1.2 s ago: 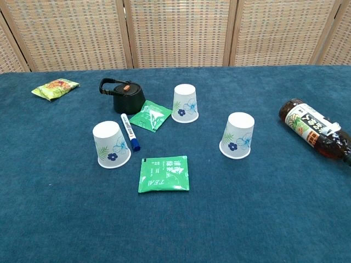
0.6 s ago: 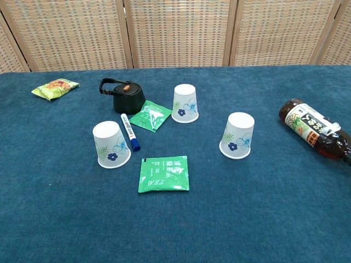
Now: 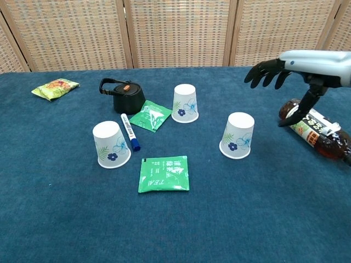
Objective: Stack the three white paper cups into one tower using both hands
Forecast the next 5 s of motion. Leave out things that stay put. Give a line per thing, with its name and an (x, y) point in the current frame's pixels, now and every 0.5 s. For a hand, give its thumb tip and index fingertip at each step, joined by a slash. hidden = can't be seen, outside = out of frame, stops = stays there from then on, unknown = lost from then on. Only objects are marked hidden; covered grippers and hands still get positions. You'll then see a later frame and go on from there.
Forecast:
white floral paper cup: (237, 136) (237, 136) (232, 127) (207, 93) (186, 73) (186, 74) (186, 84) (185, 98) stops
right robot hand: (279, 125)/(245, 82) (251, 138)/(224, 106) (235, 129)/(219, 109) (207, 94)/(196, 78) (182, 74)/(172, 59) (180, 74)/(172, 60) (183, 76)/(168, 51) (211, 76)/(180, 30) (300, 80)/(271, 29) outside outside
left robot hand: outside outside outside outside outside outside outside outside outside (57, 141)/(91, 93) (92, 149)/(120, 118)

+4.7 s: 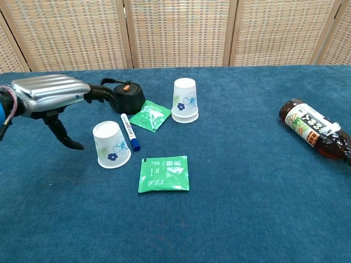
white floral paper cup: (111, 145) (112, 144) (117, 123) (151, 76) (173, 66) (179, 71) (179, 78) (179, 79) (181, 80) (185, 96) (185, 96)
left robot hand: (83, 148)/(117, 110) (98, 150)/(122, 123) (109, 130)/(129, 107) (146, 81)/(162, 60) (171, 70)/(183, 51) (174, 74)/(189, 53) (173, 71)/(198, 27) (156, 53)/(176, 38) (169, 61)/(186, 55) (184, 64)/(202, 58) (122, 77)/(143, 19)

